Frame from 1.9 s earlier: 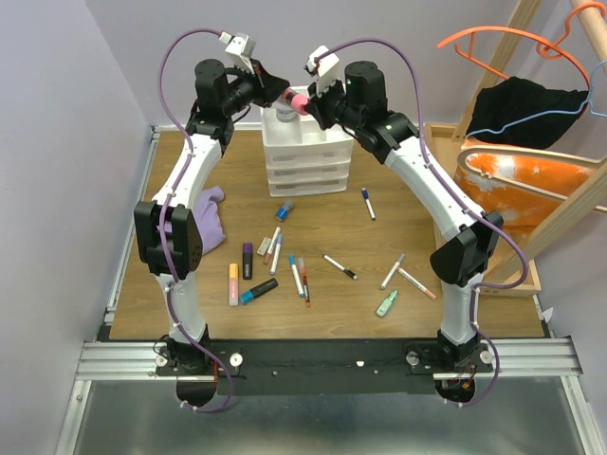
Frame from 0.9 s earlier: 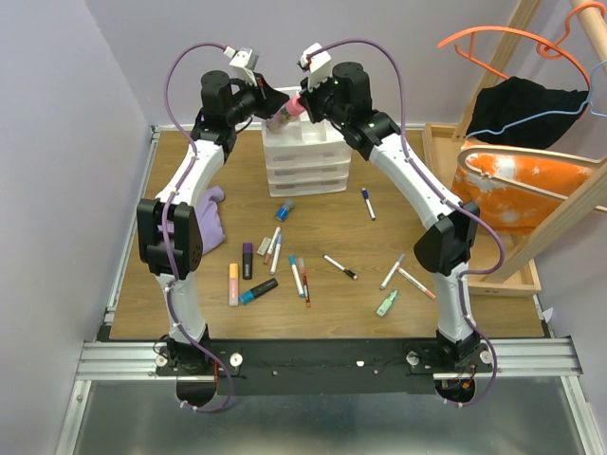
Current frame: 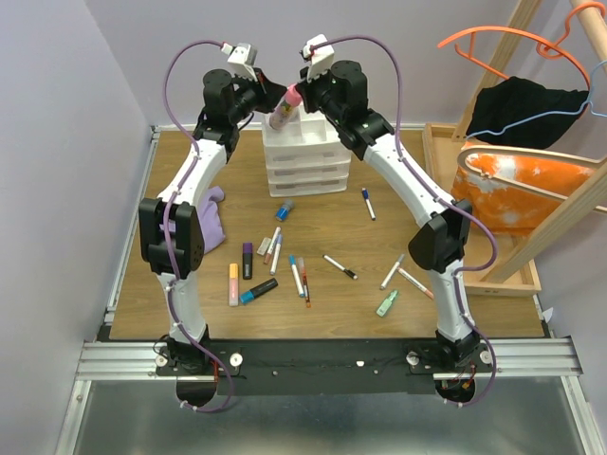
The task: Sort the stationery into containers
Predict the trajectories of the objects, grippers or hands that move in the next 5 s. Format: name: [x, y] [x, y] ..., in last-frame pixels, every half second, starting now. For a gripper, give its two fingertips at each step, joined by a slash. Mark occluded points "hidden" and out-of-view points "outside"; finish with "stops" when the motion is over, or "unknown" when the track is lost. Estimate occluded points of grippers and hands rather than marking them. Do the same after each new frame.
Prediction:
clear tube with pink cap: [285, 107] [295, 153] [307, 198] [314, 228] [310, 227] [305, 226] [314, 231] [317, 184] [300, 142] [287, 117] [287, 111]
short blue and grey cylinder: [284, 210] [284, 210] [266, 216] [242, 227] [237, 231] stops
robot's left gripper: [287, 89]/[287, 89] [306, 97]/[306, 97] [285, 89]/[295, 91] [228, 134]/[243, 133] [210, 177]/[228, 175] [207, 185]/[225, 181] [208, 192]/[225, 188] [208, 185]/[226, 181] [212, 184]/[229, 181] stops
robot's right gripper: [296, 85]/[296, 85] [282, 68]/[282, 68] [290, 84]/[308, 75] [317, 161]/[338, 158] [314, 204]/[335, 209] [298, 218]/[316, 223] [309, 225]/[315, 226] [315, 188]/[327, 185] [281, 126]/[293, 120] [279, 104]/[292, 99] [277, 103]/[290, 100]

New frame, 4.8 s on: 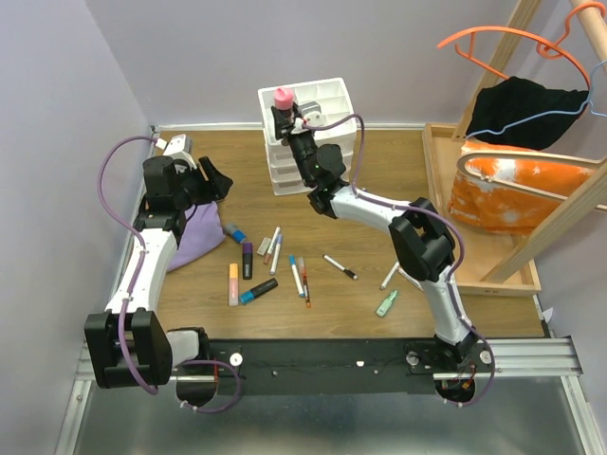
wooden hanger with orange cloth: [524, 188] [524, 188] [524, 188] [524, 188] [524, 188] [524, 188] [524, 188] [524, 188] [524, 188] [526, 184] [533, 175]
robot's left gripper: [214, 183]/[231, 180] [214, 183]/[231, 180] [214, 183]/[231, 180] [212, 181]/[232, 177] [205, 176]/[229, 172] [206, 181]/[230, 177] [224, 213]/[247, 219] [219, 222]/[239, 233] [222, 210]/[242, 222] [281, 230]/[283, 255] [339, 244]/[331, 262]
robot's right gripper: [275, 105]/[289, 100] [279, 101]/[292, 98] [279, 104]/[292, 101] [277, 106]/[297, 101] [305, 112]/[335, 102] [319, 195]/[346, 176] [318, 237]/[332, 217] [312, 237]/[321, 224] [327, 256]/[333, 246] [352, 250]/[362, 240] [371, 176]/[392, 168]

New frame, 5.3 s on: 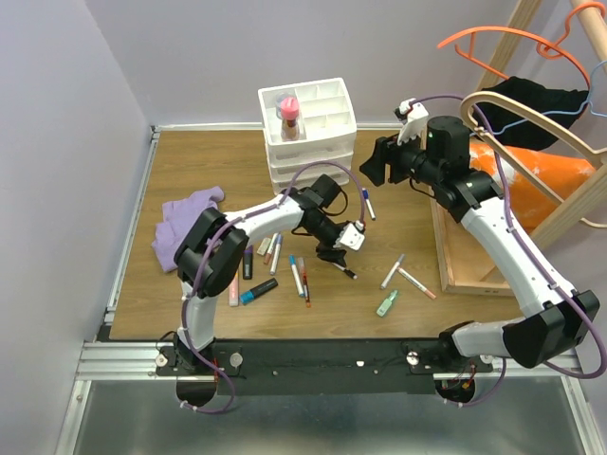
white marker with black cap: [340, 266] [340, 266] [340, 266] [340, 264] hidden [348, 66] [329, 66] [313, 74] [312, 88] stops
wooden hanger with orange cloth: [537, 168] [538, 165] [538, 165] [538, 165] [538, 164] [538, 163] [536, 166] [534, 171] [533, 173] [531, 185] [527, 189]
robot's left gripper: [354, 254]/[346, 267] [360, 263]/[354, 273] [357, 271]/[352, 281] [356, 272]/[356, 272] [345, 206]/[345, 206] [351, 67]/[351, 67] [337, 44]/[337, 44] [318, 53]/[318, 53] [313, 64]/[321, 72] [292, 38]/[310, 52] [237, 3]/[260, 18]
robot's right gripper: [362, 166]/[382, 158] [358, 157]/[379, 148] [358, 156]/[379, 147] [358, 155]/[379, 146] [354, 132]/[376, 121] [355, 144]/[376, 135] [353, 147]/[374, 139] [347, 153]/[367, 145] [349, 136]/[371, 130] [344, 116]/[365, 112] [344, 122]/[362, 120]

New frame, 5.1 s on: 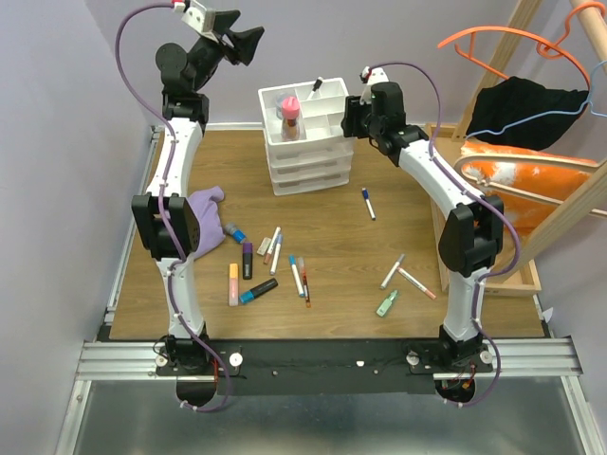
clear tube with pink cap: [290, 118] [281, 120] stops
white marker with dark blue cap: [368, 204] [368, 204] [368, 204] [368, 204] [368, 204] [368, 204] [366, 205] [367, 194] [338, 159] [320, 107] [313, 81]
robot's left gripper: [237, 12]/[259, 26] [238, 19]/[258, 34] [236, 21]/[257, 36] [207, 16]/[232, 33] [181, 49]/[207, 62] [181, 54]/[206, 66] [180, 54]/[205, 66] [181, 59]/[206, 71] [186, 58]/[212, 71] [204, 98]/[229, 111] [203, 118]/[228, 128]
robot's right gripper: [343, 124]/[360, 122] [328, 132]/[344, 129] [333, 136]/[354, 132] [357, 163]/[377, 161] [364, 194]/[381, 194] [359, 187]/[370, 187] [364, 192]/[368, 192] [369, 186]/[369, 186] [330, 150]/[330, 150] [307, 73]/[307, 73] [305, 51]/[305, 51]

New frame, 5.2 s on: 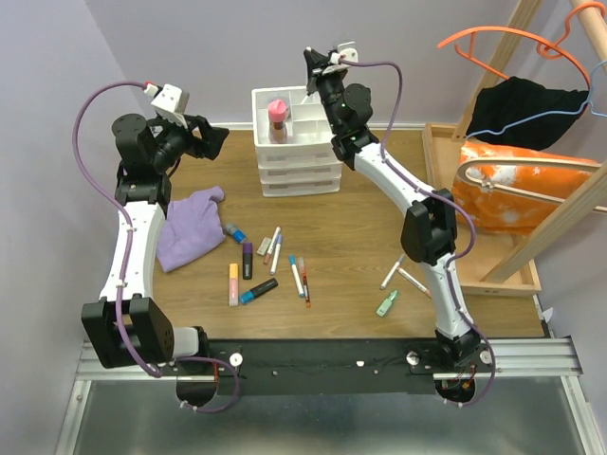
white marker with dark blue cap: [310, 71] [302, 89] [296, 100] stops
white marker with light blue cap: [296, 276] [296, 276] [296, 276] [296, 276] [296, 276] [296, 276] [296, 276] [296, 276] [296, 277] [298, 277] [276, 240]
red pen: [304, 282] [304, 282] [304, 282] [304, 282] [304, 282] [304, 282] [304, 282] [304, 282] [305, 284] [321, 274] [332, 265]
robot's left gripper: [202, 118]/[227, 128] [200, 118]/[226, 127] [202, 131]/[227, 139] [232, 184]/[250, 188] [257, 228]/[273, 233] [221, 232]/[243, 231] [197, 220]/[220, 215] [193, 219]/[217, 213] [193, 219]/[216, 213] [193, 219]/[217, 213] [192, 212]/[216, 206]
robot's right gripper: [307, 52]/[307, 52] [299, 68]/[305, 67] [309, 64]/[318, 63] [333, 131]/[341, 128] [340, 209]/[345, 206] [296, 245]/[307, 238] [289, 258]/[300, 250] [289, 260]/[296, 254] [287, 265]/[292, 261] [287, 267]/[289, 264] [280, 260]/[280, 260]

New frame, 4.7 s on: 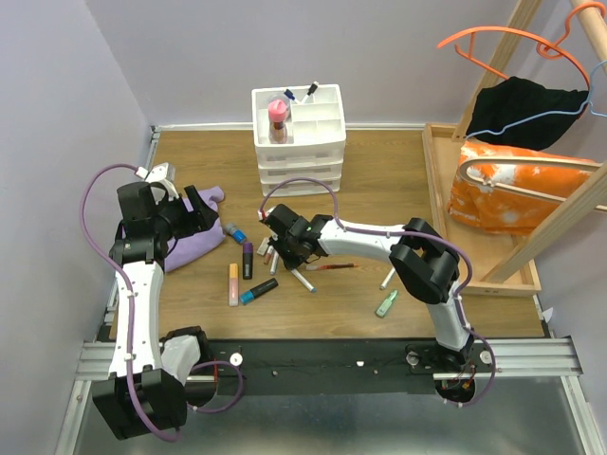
white marker with light blue cap: [300, 277] [260, 216] [284, 110] [331, 50] [340, 55] [332, 75] [333, 89] stops
robot's left gripper: [193, 219]/[217, 213] [190, 205]/[214, 199] [190, 188]/[214, 184] [196, 170]/[217, 167] [197, 162]/[218, 158] [197, 163]/[217, 158] [195, 163]/[216, 158] [185, 170]/[207, 165] [180, 197]/[204, 192] [179, 206]/[205, 203] [178, 208]/[204, 205]
robot's right gripper: [288, 266]/[288, 265] [252, 227]/[253, 226] [285, 73]/[286, 73] [335, 30]/[336, 30] [341, 38]/[341, 37] [331, 60]/[331, 60] [327, 68]/[335, 67] [300, 93]/[311, 89] [288, 226]/[295, 225] [276, 245]/[285, 245] [268, 246]/[277, 246]

